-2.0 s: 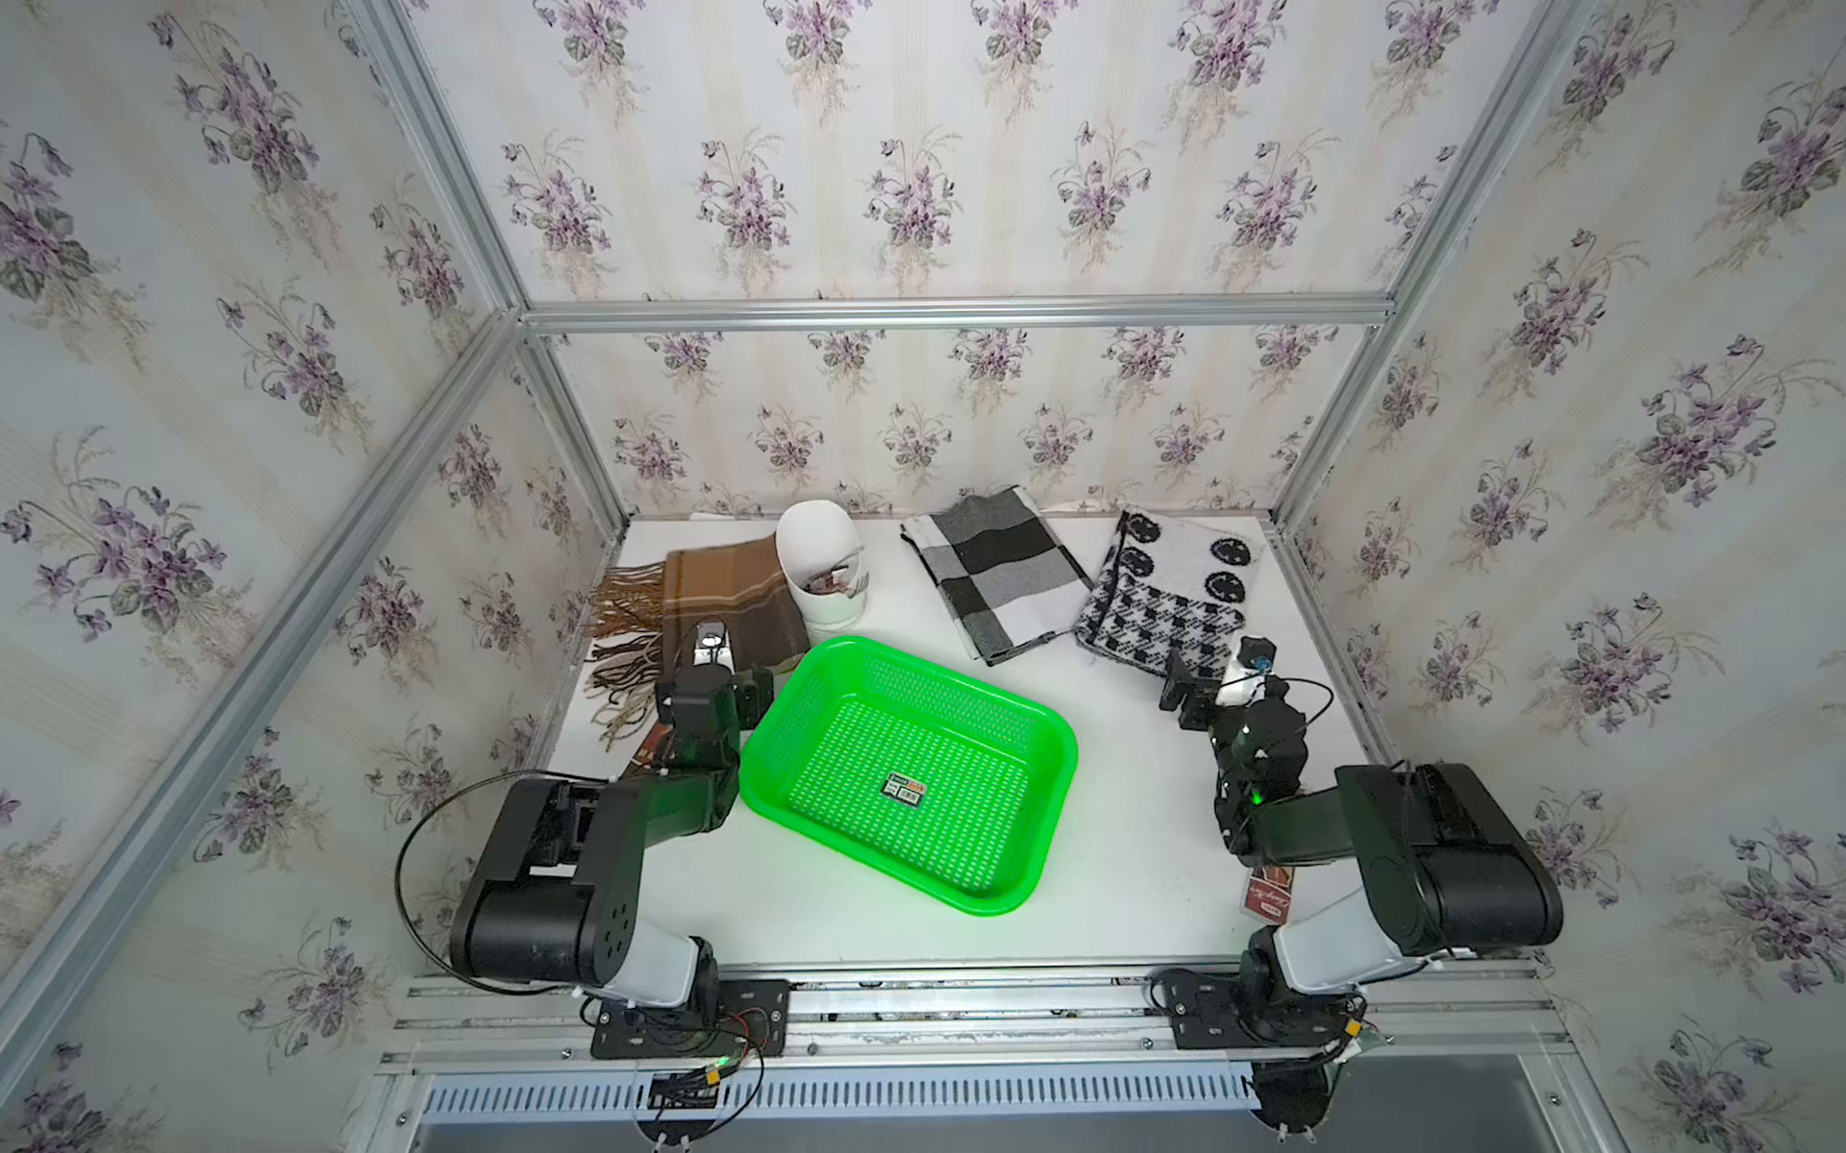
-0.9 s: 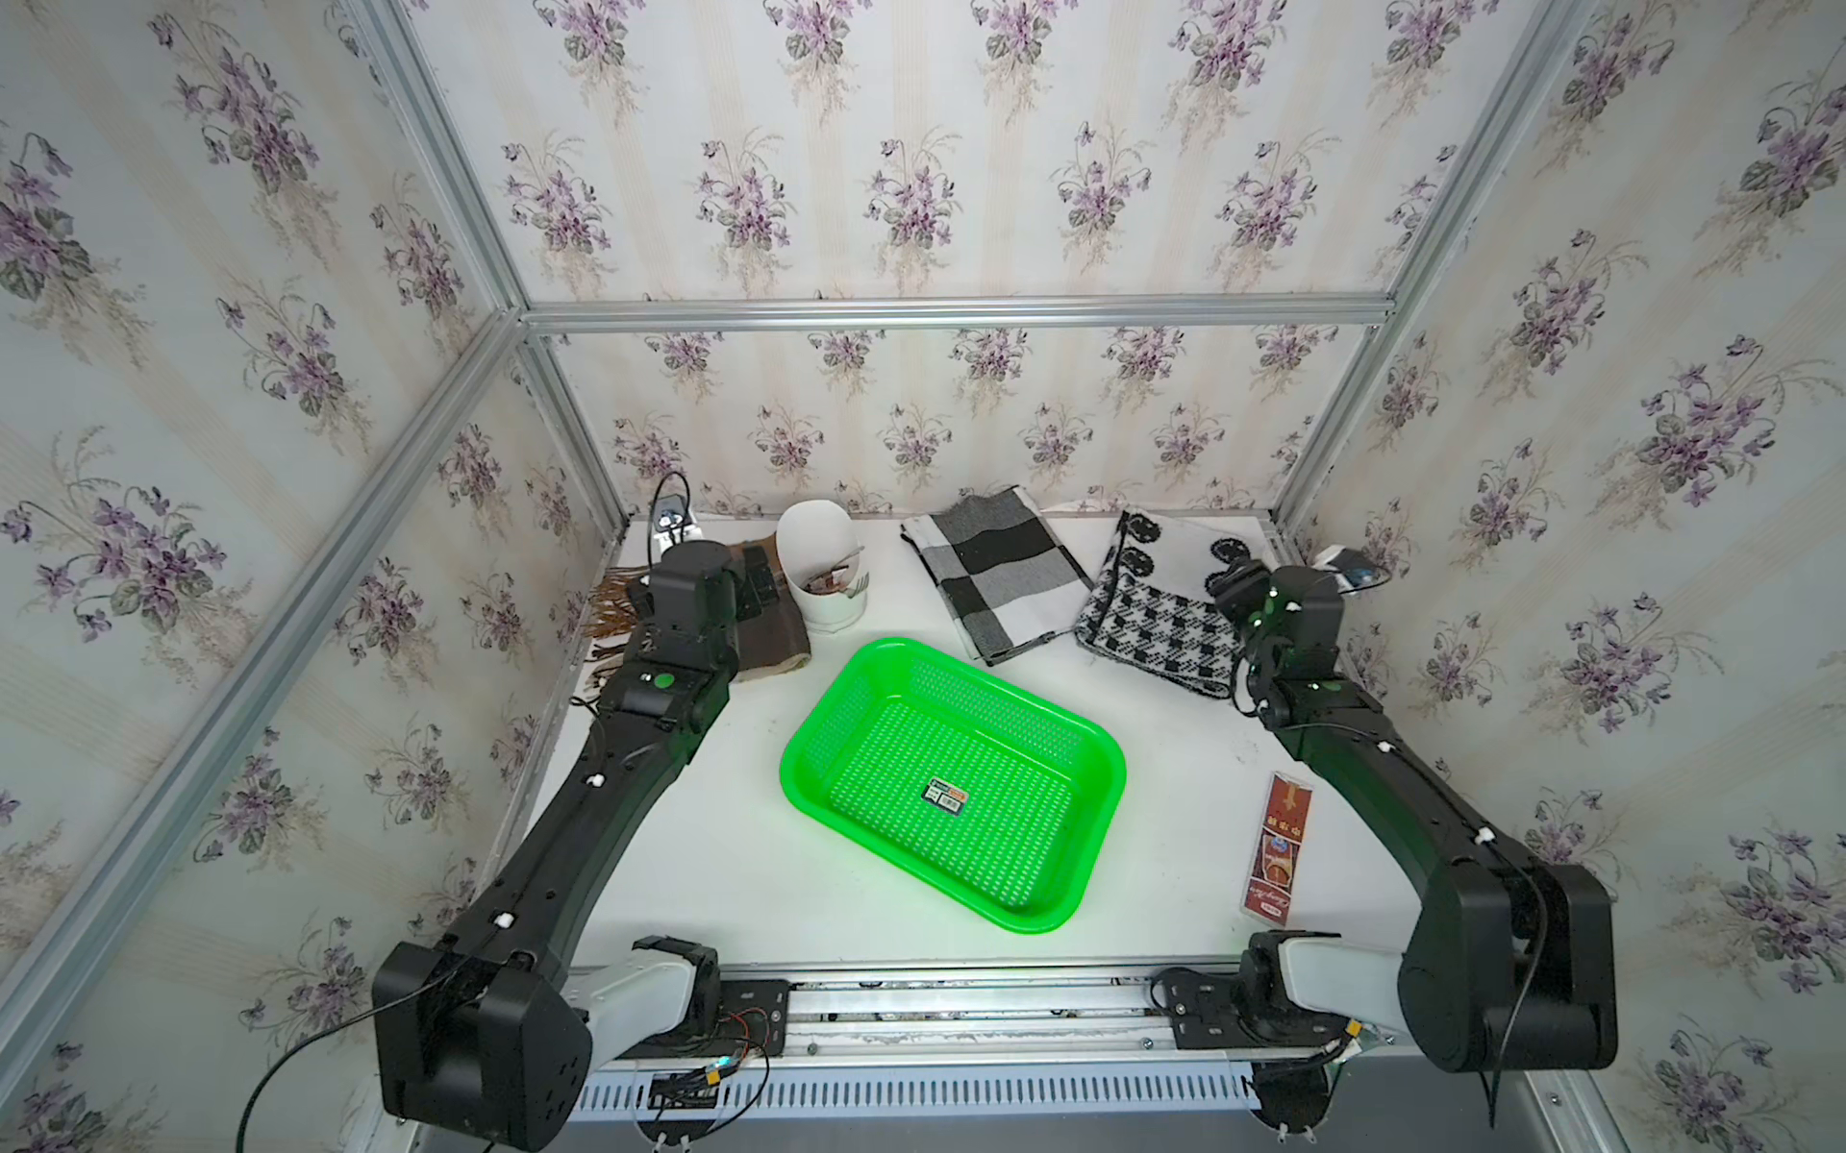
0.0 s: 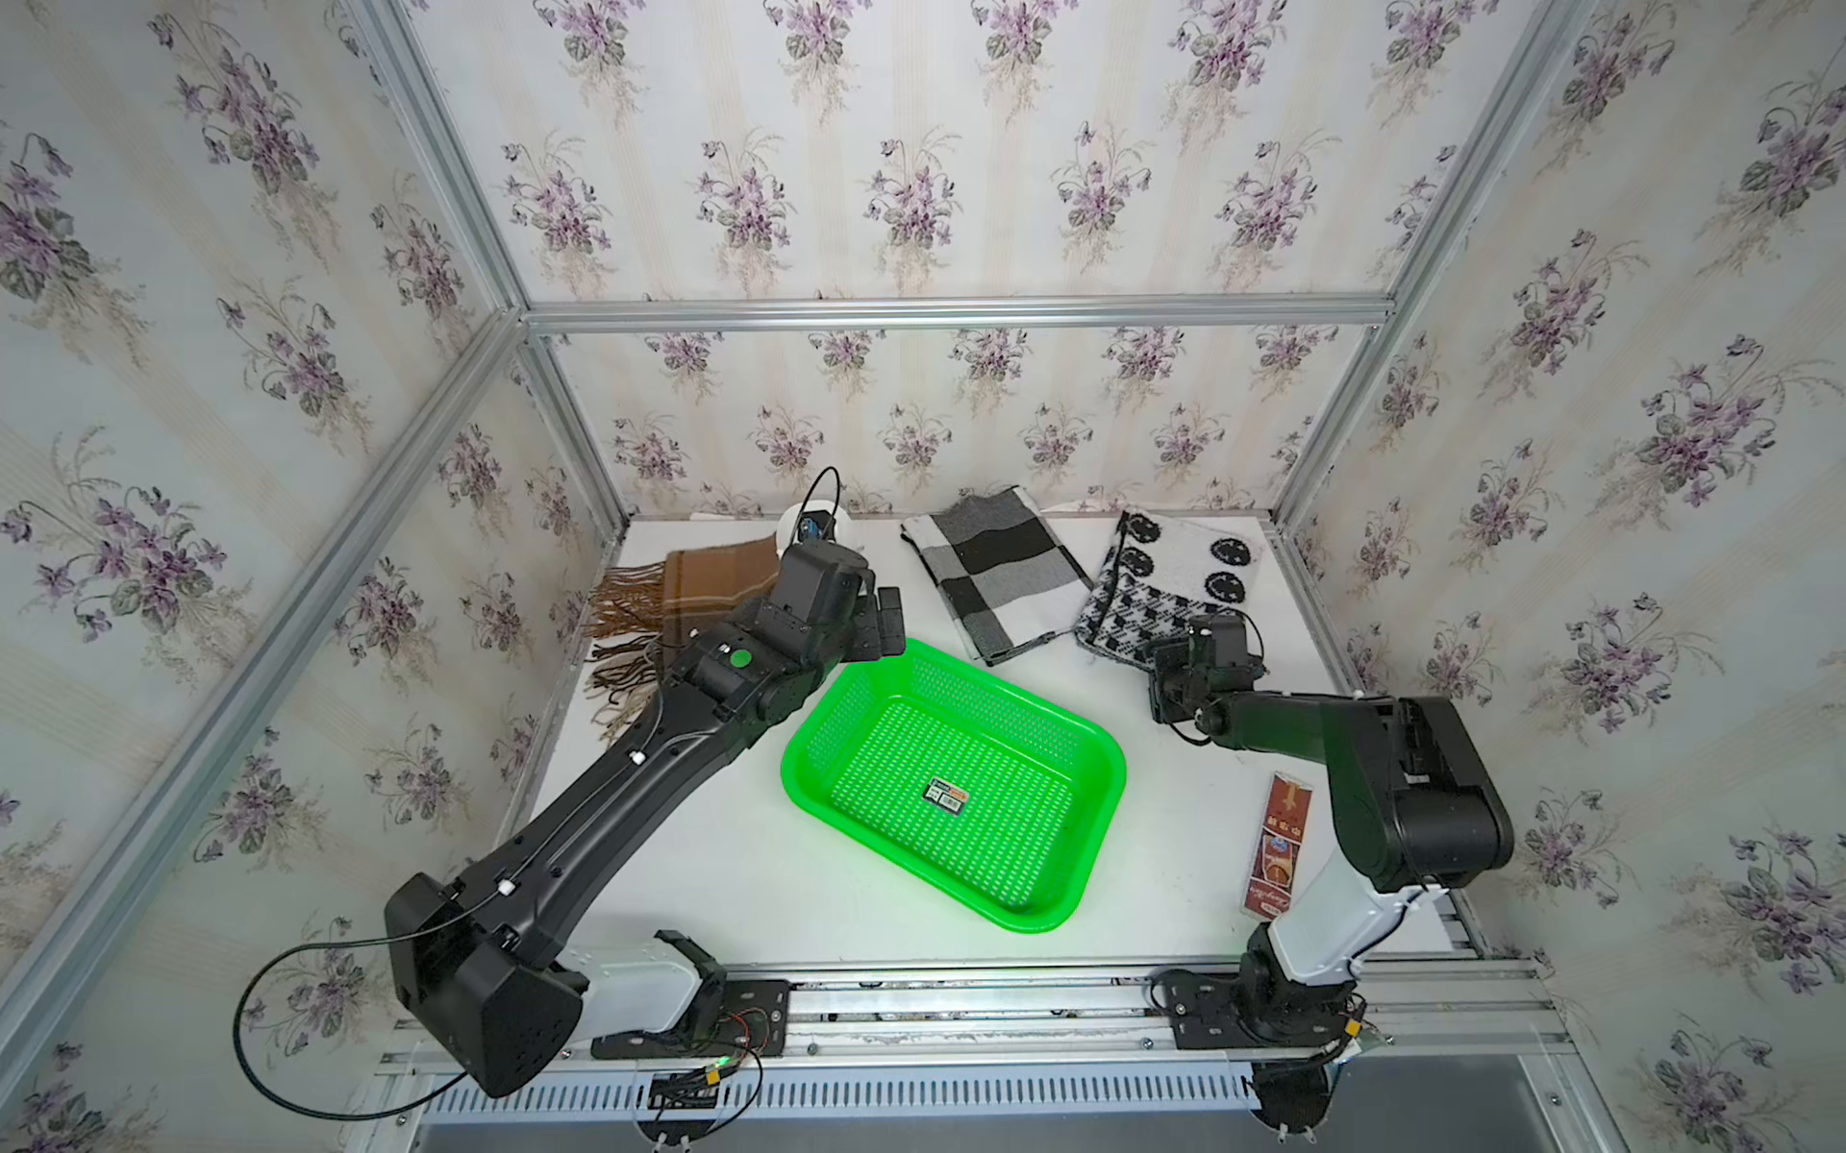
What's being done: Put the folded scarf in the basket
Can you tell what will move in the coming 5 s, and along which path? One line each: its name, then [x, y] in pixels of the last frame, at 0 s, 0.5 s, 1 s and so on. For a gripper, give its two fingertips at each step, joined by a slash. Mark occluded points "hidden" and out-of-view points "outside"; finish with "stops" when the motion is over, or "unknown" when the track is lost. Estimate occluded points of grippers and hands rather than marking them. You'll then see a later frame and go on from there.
houndstooth smiley scarf: [1168, 597] [1183, 609] [1200, 623] [1203, 626] [1213, 653] [1207, 682] [1159, 712] stops
robot's left gripper: [815, 611]/[894, 604] [843, 604]/[921, 602] [867, 602]/[944, 602] [883, 599]/[960, 601] [882, 599]/[959, 602] [884, 605]/[961, 609] [905, 613]/[977, 619] [1000, 610]/[1058, 627] [1034, 644]/[1084, 666] [1055, 660]/[1099, 681] [1073, 668]/[1098, 679]
robot's right gripper: [1146, 646]/[1151, 688] [1169, 678]/[1172, 688] [1234, 653]/[1269, 696] [1172, 548]/[1196, 578] [1129, 597]/[1156, 619] [1120, 640]/[1153, 655] [1058, 686]/[1095, 689] [1097, 649]/[1150, 662] [1236, 698]/[1278, 742] [1245, 718]/[1284, 765] [1226, 738]/[1262, 783]

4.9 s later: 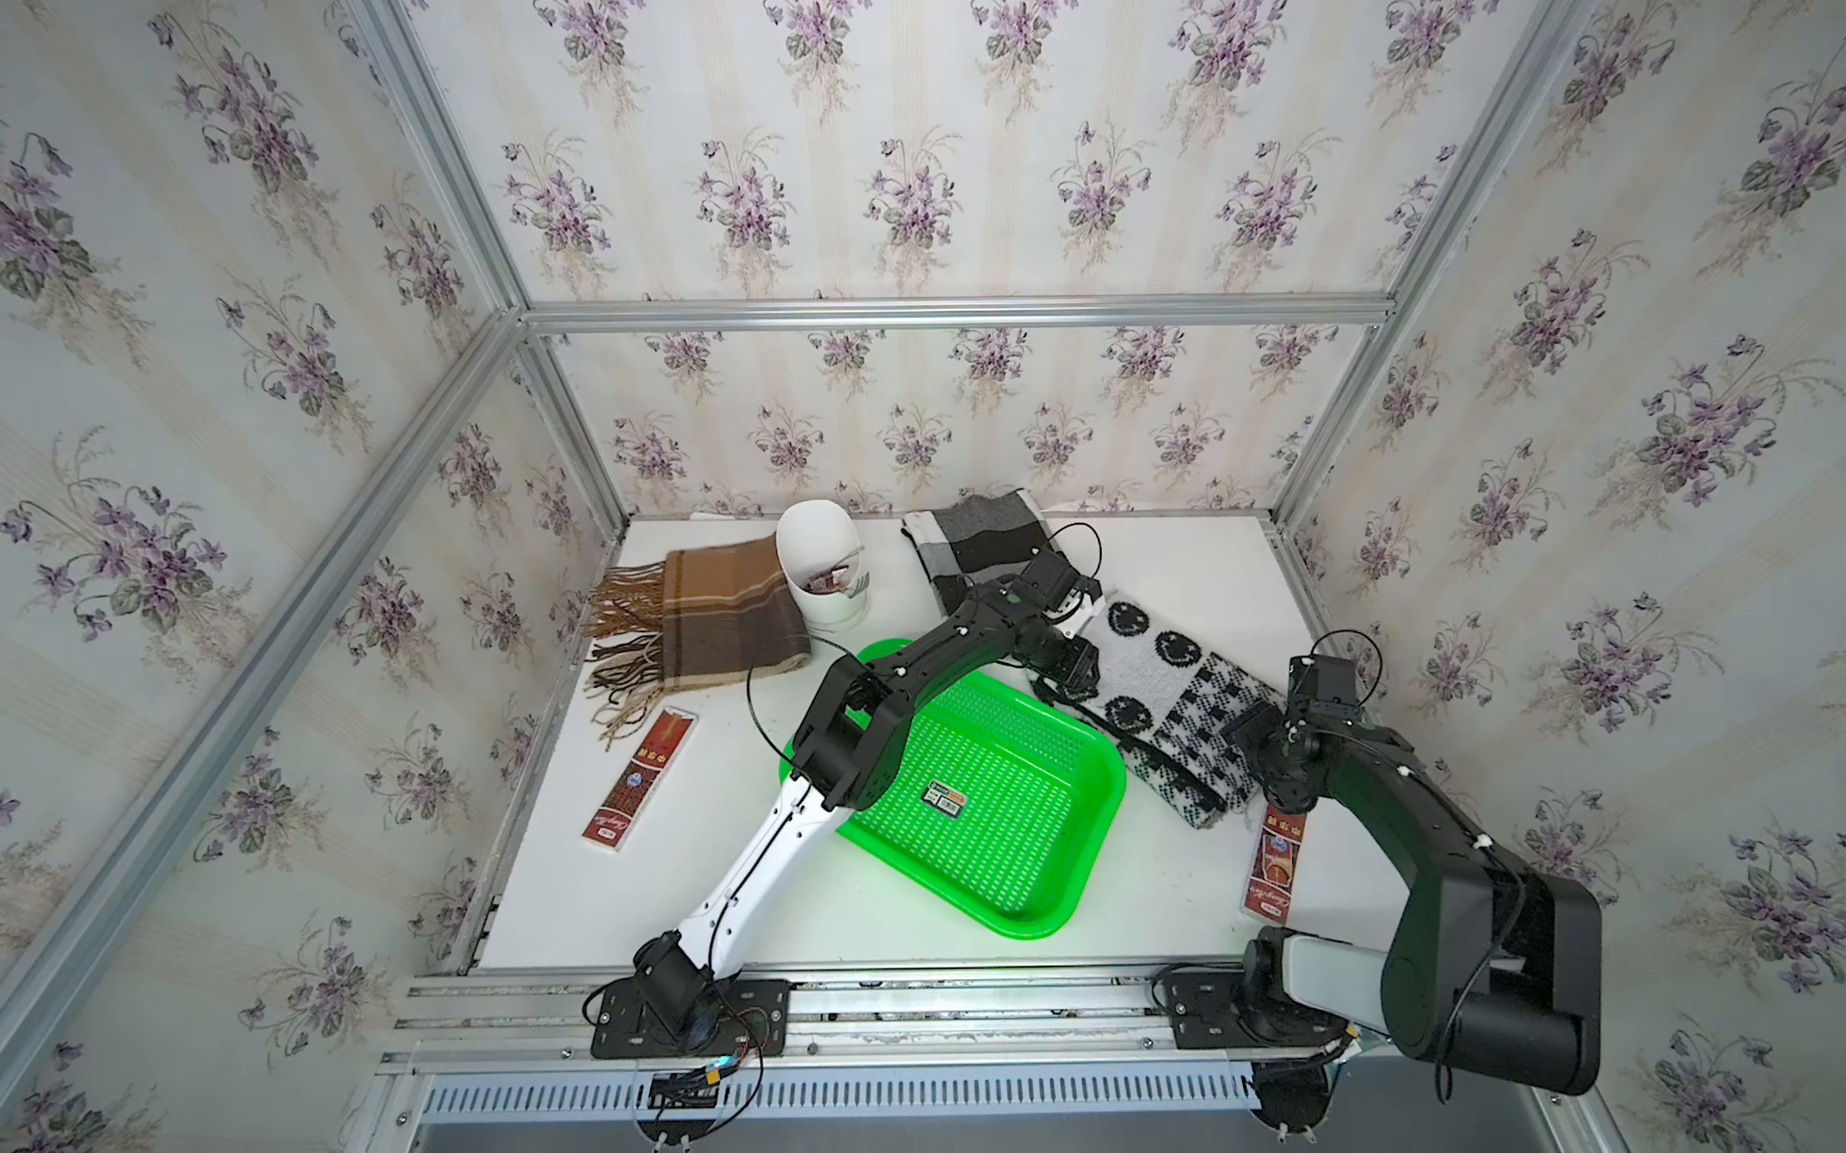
houndstooth smiley scarf: [1157, 709] [1162, 704] [1162, 703] [1163, 678] [1149, 637] [1021, 723] [961, 745] [951, 763] stops
robot's left gripper: [1070, 667]/[1099, 680] [1088, 654]/[1092, 655] [1090, 656]/[1094, 657] [1109, 623]/[1113, 624] [1074, 578]/[1079, 579] [944, 653]/[949, 654] [871, 712]/[877, 713] [859, 733]/[865, 735] [856, 758]/[865, 760] [837, 736]/[882, 746] [789, 710]/[822, 712]
robot's right gripper: [1231, 735]/[1268, 780] [1205, 743]/[1237, 788] [1213, 754]/[1215, 758] [1241, 713]/[1243, 717] [1209, 657]/[1212, 661] [1082, 730]/[1086, 733] [1023, 771]/[1027, 774] [1014, 799]/[1019, 801] [1027, 810]/[1032, 812] [1015, 794]/[1055, 806] [1048, 772]/[1070, 779]

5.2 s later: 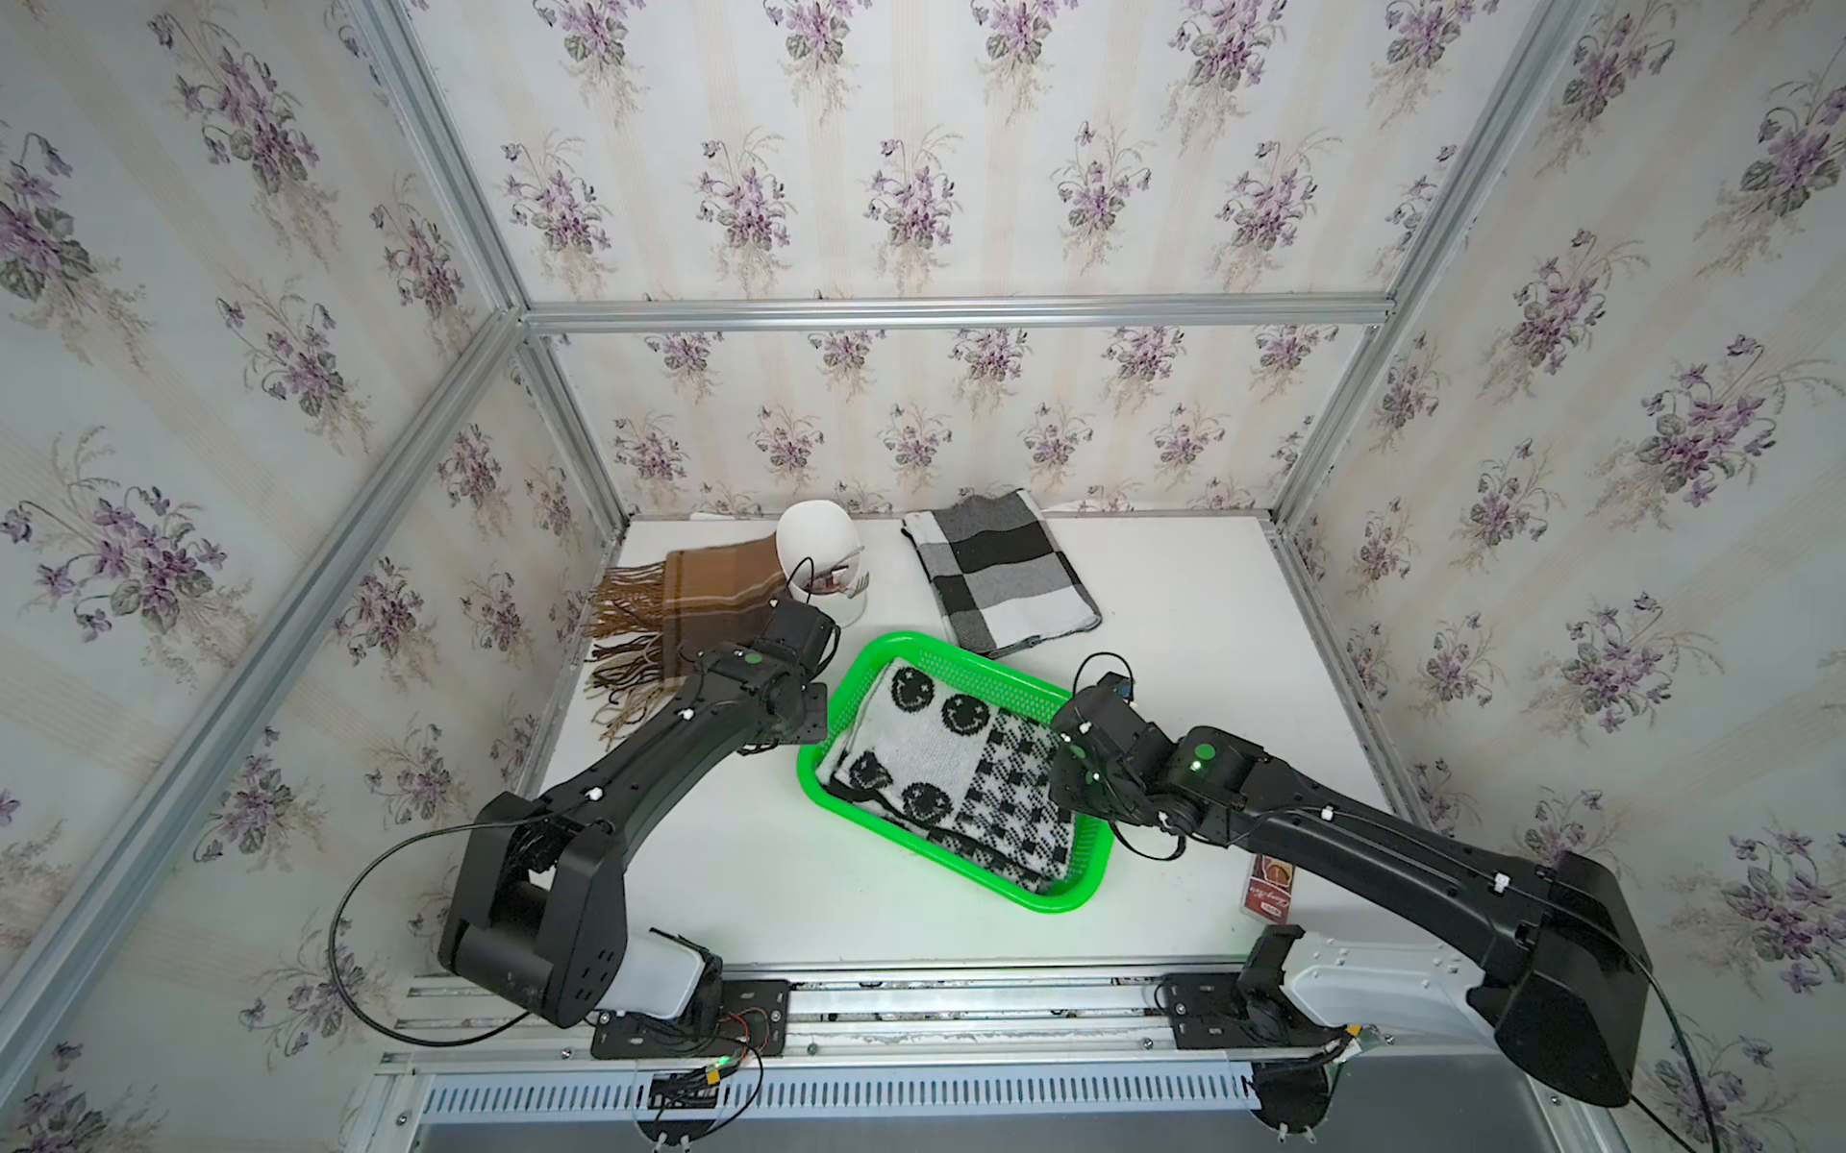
green plastic basket: [963, 770] [1004, 781] [1021, 787] [1021, 787] [1021, 787] [1021, 787] [1021, 787] [1021, 787] [1031, 787] [1082, 773] [1125, 749]
houndstooth smiley scarf: [955, 775] [998, 785] [1015, 793] [1015, 793] [1015, 793] [1015, 793] [1015, 793] [1015, 793] [1026, 793] [1075, 779] [1116, 758]
brown fringed plaid scarf: [710, 617] [710, 617] [710, 617] [710, 617] [710, 617] [710, 617] [721, 610] [751, 637] [797, 677] [832, 702] [852, 727]
robot's left gripper: [778, 726]/[808, 725] [831, 747]/[860, 745] [692, 705]/[732, 672] [681, 682]/[709, 646] [668, 691]/[695, 654] [674, 687]/[691, 665] [698, 619]/[701, 616] [744, 652]/[747, 649] [797, 691]/[800, 688] [862, 715]/[865, 712] [887, 761]/[894, 755]
robot's right gripper: [1054, 777]/[1069, 782] [1060, 755]/[1081, 762] [1041, 737]/[1065, 744] [1038, 740]/[1063, 747] [1035, 746]/[1060, 752] [1034, 747]/[1058, 754] [1038, 749]/[1062, 756] [1041, 750]/[1064, 757] [1116, 752]/[1137, 762] [1187, 723]/[1207, 735] [1213, 689]/[1234, 701]

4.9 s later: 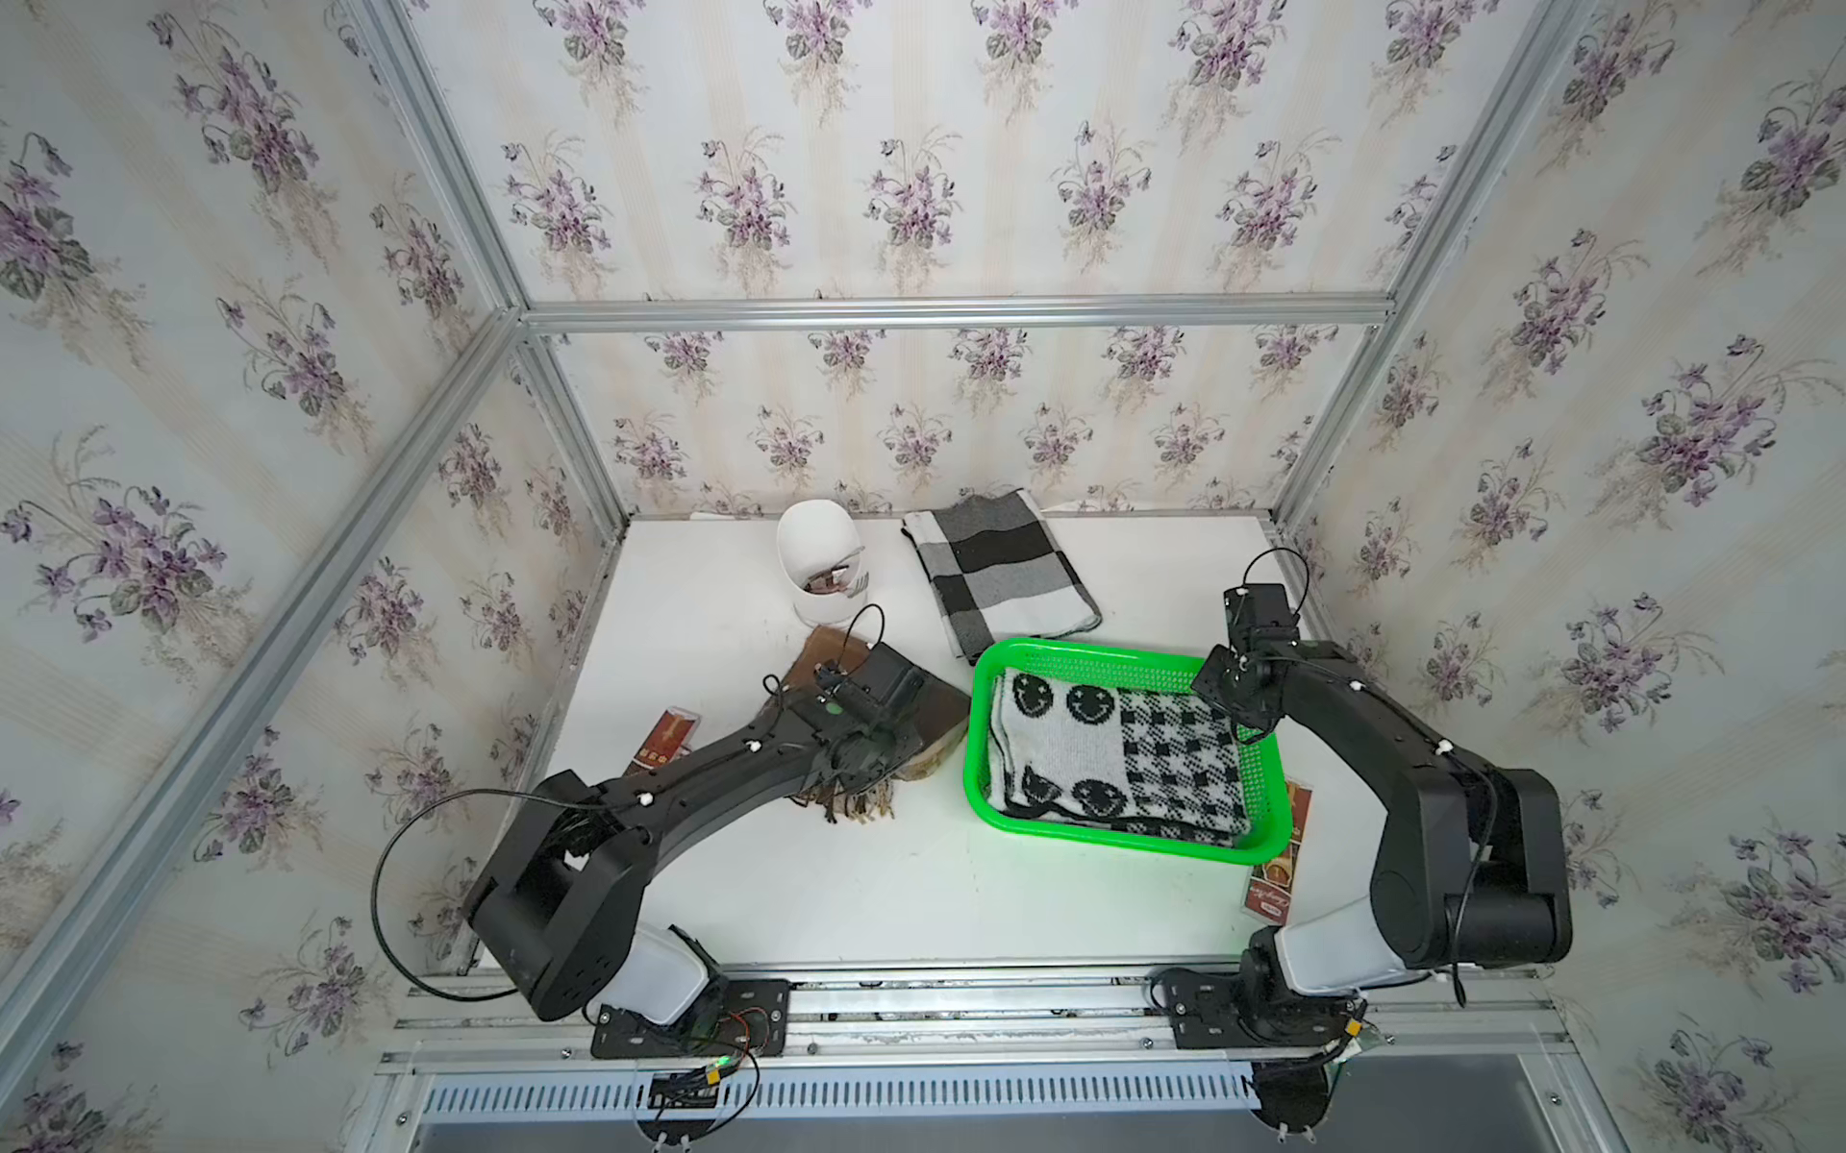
brown fringed plaid scarf: [854, 724] [839, 747] [839, 747] [839, 747] [828, 761] [808, 785] [793, 790] [788, 792] [789, 784] [806, 745] [926, 683]
robot's left gripper: [891, 755]/[894, 753] [816, 709]/[864, 676] [755, 687]/[797, 673] [778, 692]/[811, 678] [795, 710]/[804, 707] [727, 773]/[731, 770] [711, 781]/[715, 778] [707, 771]/[711, 768] [714, 767]/[718, 764] [732, 710]/[736, 708] [843, 623]/[848, 621]
robot's right gripper: [1213, 690]/[1232, 701] [1146, 657]/[1176, 671] [1093, 661]/[1122, 672] [1090, 658]/[1120, 670] [1087, 667]/[1116, 678] [946, 730]/[980, 728] [847, 755]/[886, 751] [849, 759]/[889, 755] [854, 758]/[854, 758] [873, 716]/[877, 716] [987, 630]/[991, 631]

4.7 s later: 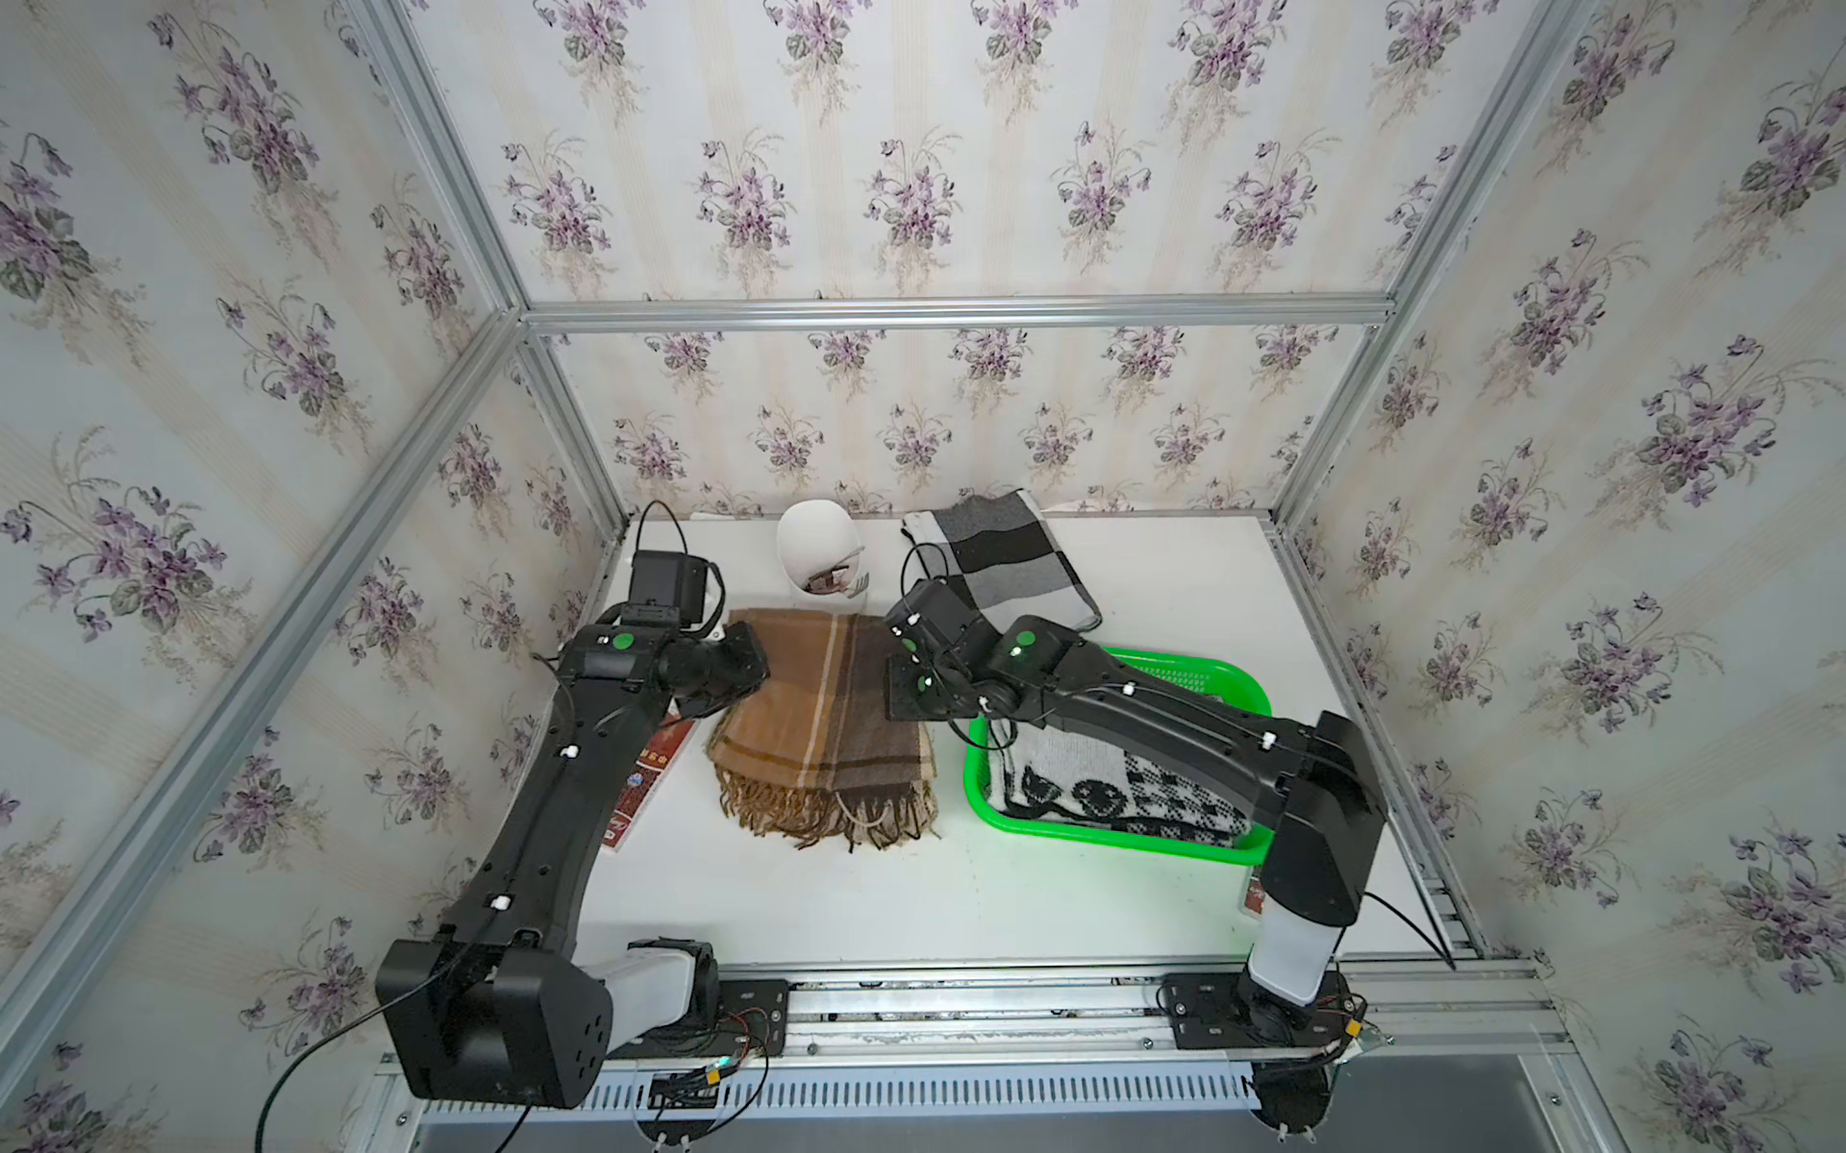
green plastic basket: [1125, 749] [1125, 749] [1125, 749] [1125, 749] [1125, 749] [1125, 749] [1125, 749] [1122, 749] [1119, 749] [1116, 749] [1064, 770]
houndstooth smiley scarf: [1116, 758] [1116, 758] [1116, 758] [1116, 758] [1116, 758] [1116, 758] [1116, 758] [1113, 758] [1111, 758] [1108, 758] [1056, 778]
brown fringed plaid scarf: [825, 721] [993, 657] [1118, 629] [1123, 694] [1130, 718] [1130, 726] [1125, 744] [1122, 742] [1119, 741] [1115, 741] [1063, 761]
robot's left gripper: [760, 676]/[765, 673] [911, 597]/[916, 595] [1049, 576]/[1053, 574] [1040, 676]/[1044, 675] [1048, 686]/[1052, 685] [1049, 691]/[1054, 690] [1040, 707]/[1044, 707] [994, 710]/[1025, 711] [969, 642]/[1018, 642] [947, 681]/[985, 681] [934, 711]/[946, 712]
robot's right gripper: [893, 694]/[897, 694] [1084, 597]/[1088, 599] [1213, 613]/[1217, 615] [1201, 707]/[1204, 709] [1210, 708]/[1214, 710] [1211, 715]/[1215, 717] [1194, 742]/[1198, 744] [1201, 741]/[1228, 756] [1207, 675]/[1243, 697] [1166, 592]/[1199, 613] [1152, 609]/[1184, 629]

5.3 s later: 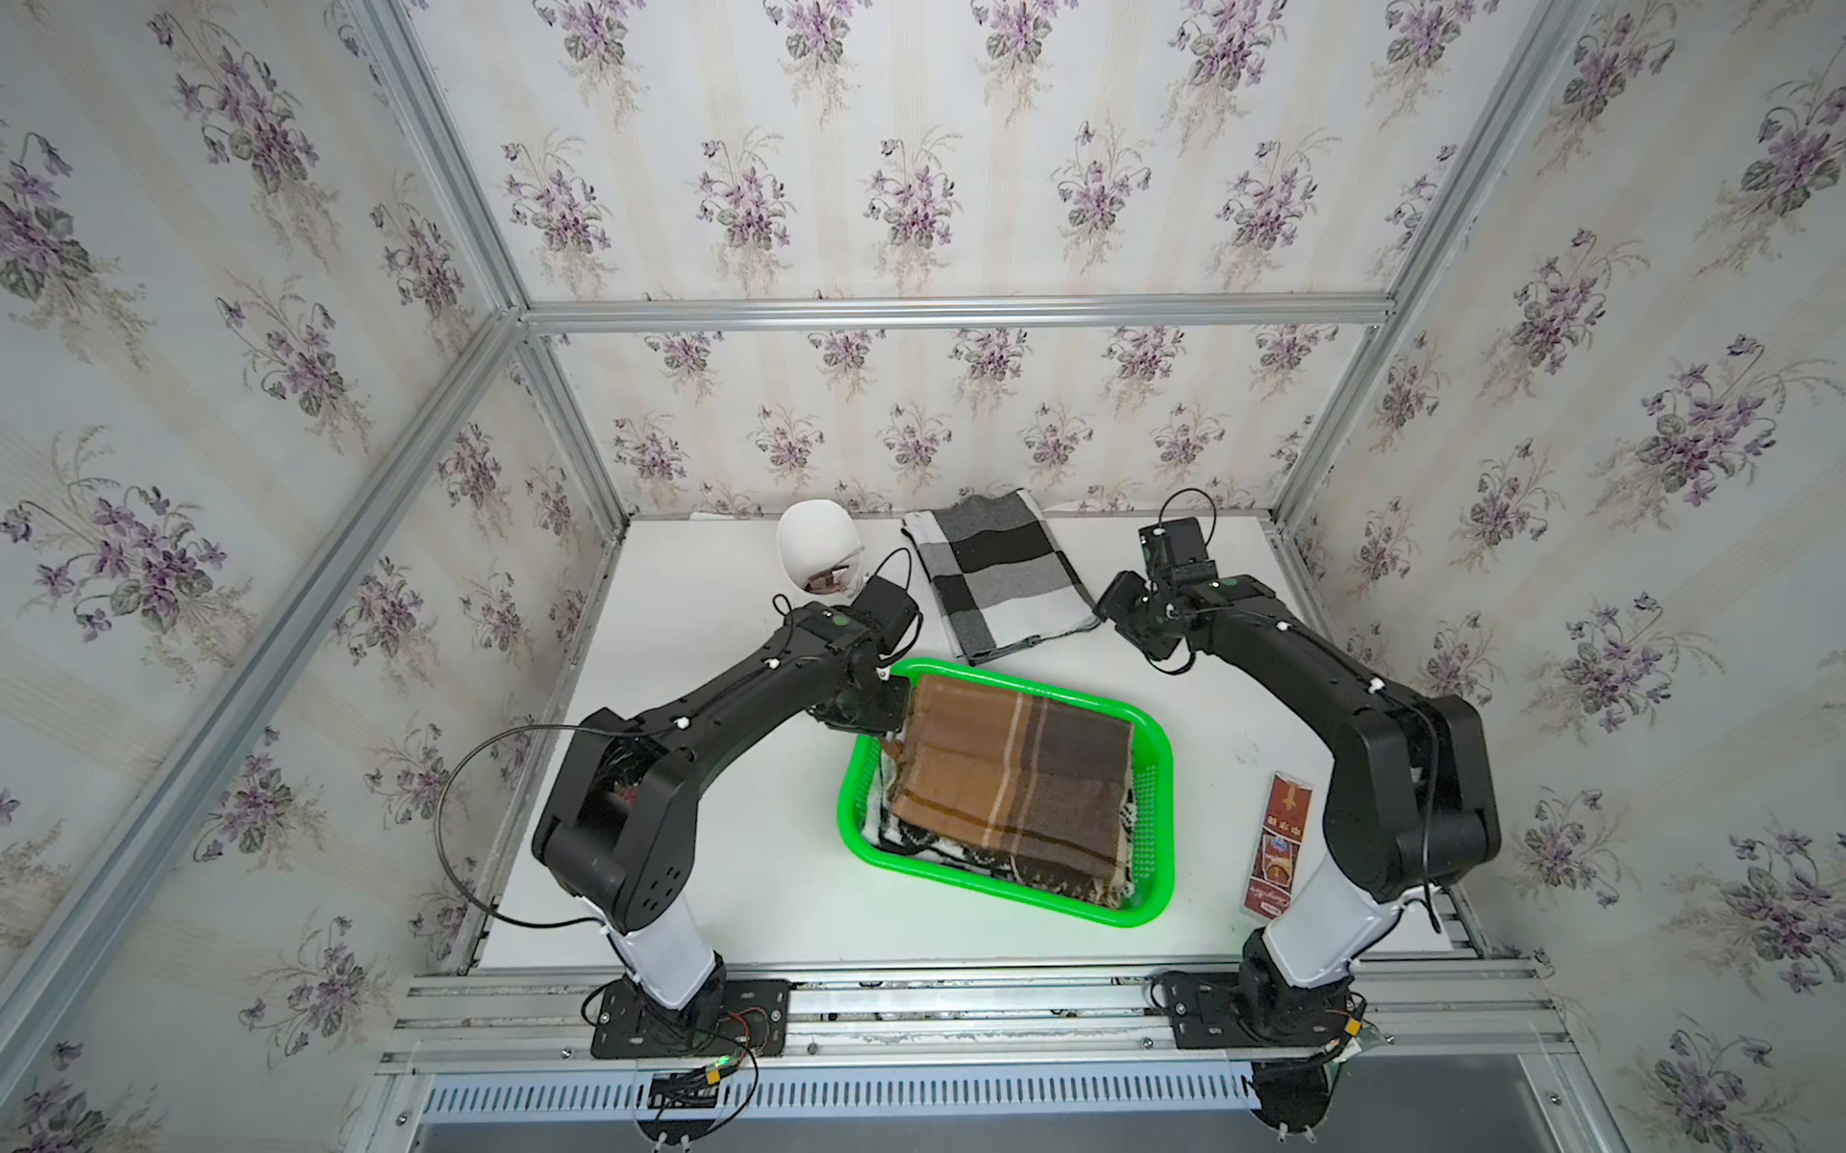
green plastic basket: [1007, 793] [963, 782] [920, 770] stops
houndstooth smiley scarf: [1001, 801] [960, 789] [920, 776] stops
brown fringed plaid scarf: [1010, 784] [963, 773] [917, 762] stops
grey and black checked scarf: [1001, 574] [1001, 574] [1001, 574] [1092, 636] [1114, 665] stops
robot's left gripper: [871, 725]/[882, 727] [791, 742]/[803, 741] [752, 740]/[787, 739] [832, 612]/[879, 611] [991, 578]/[1033, 587] [1015, 606]/[1044, 616] [1020, 629]/[1022, 629] [973, 630]/[995, 635] [998, 603]/[1036, 609] [1024, 629]/[1042, 632] [1039, 620]/[1044, 620]
robot's right gripper: [1098, 606]/[1130, 631] [1038, 621]/[1061, 654] [1039, 626]/[1044, 633] [1168, 674]/[1171, 676] [1192, 721]/[1195, 722] [1196, 736]/[1200, 737] [1200, 722]/[1203, 723] [1186, 695]/[1216, 709] [1185, 716]/[1219, 741] [1179, 698]/[1207, 721] [1177, 704]/[1179, 706]

